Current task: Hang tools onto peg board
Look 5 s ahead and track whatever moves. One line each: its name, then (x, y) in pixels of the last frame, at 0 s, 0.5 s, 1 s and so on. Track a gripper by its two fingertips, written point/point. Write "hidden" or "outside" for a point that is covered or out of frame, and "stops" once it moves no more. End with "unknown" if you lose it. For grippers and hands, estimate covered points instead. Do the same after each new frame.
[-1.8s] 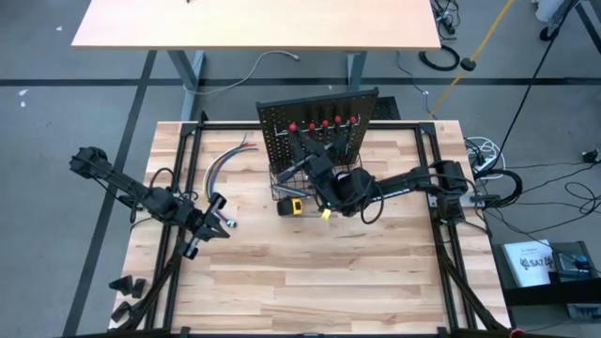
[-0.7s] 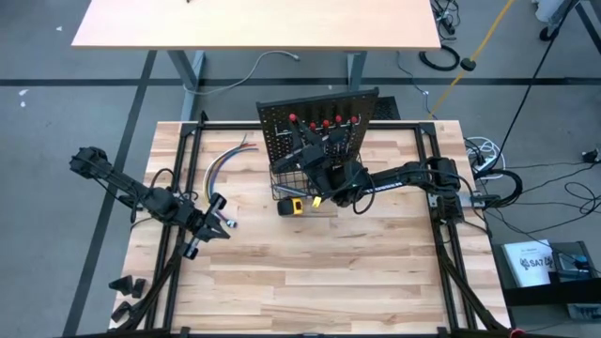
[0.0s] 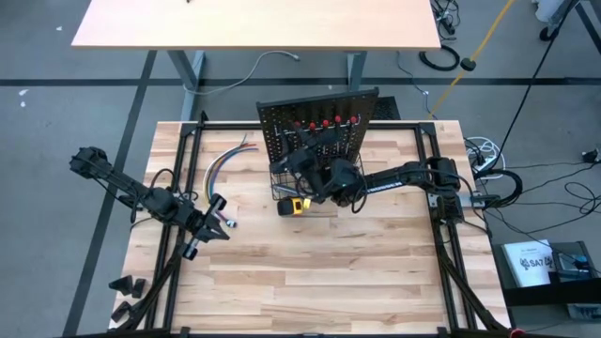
robot's left gripper: (228, 239)/(228, 239) (228, 239)/(228, 239) (228, 237)/(228, 237) (230, 234)/(230, 234) (246, 211)/(246, 211) (270, 173)/(270, 173) (281, 161)/(281, 161) (282, 149)/(282, 149) (278, 150)/(278, 151) (270, 176)/(270, 177) (255, 187)/(255, 188)
robot's right gripper: (282, 126)/(291, 120) (285, 134)/(294, 128) (275, 169)/(282, 162) (265, 229)/(266, 220) (305, 218)/(305, 216) (332, 197)/(332, 197) (336, 197)/(336, 197) (336, 196)/(336, 196) (336, 196)/(336, 196) (350, 190)/(350, 190) (362, 193)/(362, 193)

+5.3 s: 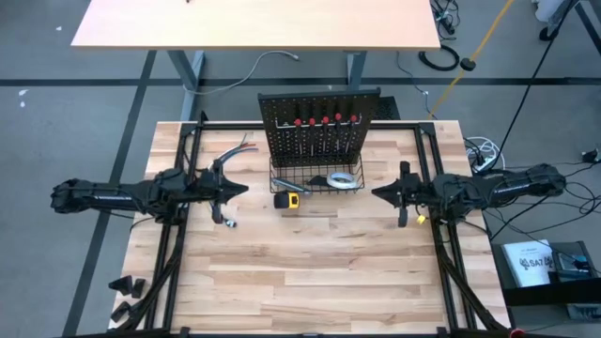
robot's right gripper: (371, 191)/(371, 191) (377, 194)/(377, 194) (384, 194)/(384, 194) (380, 198)/(380, 198) stops

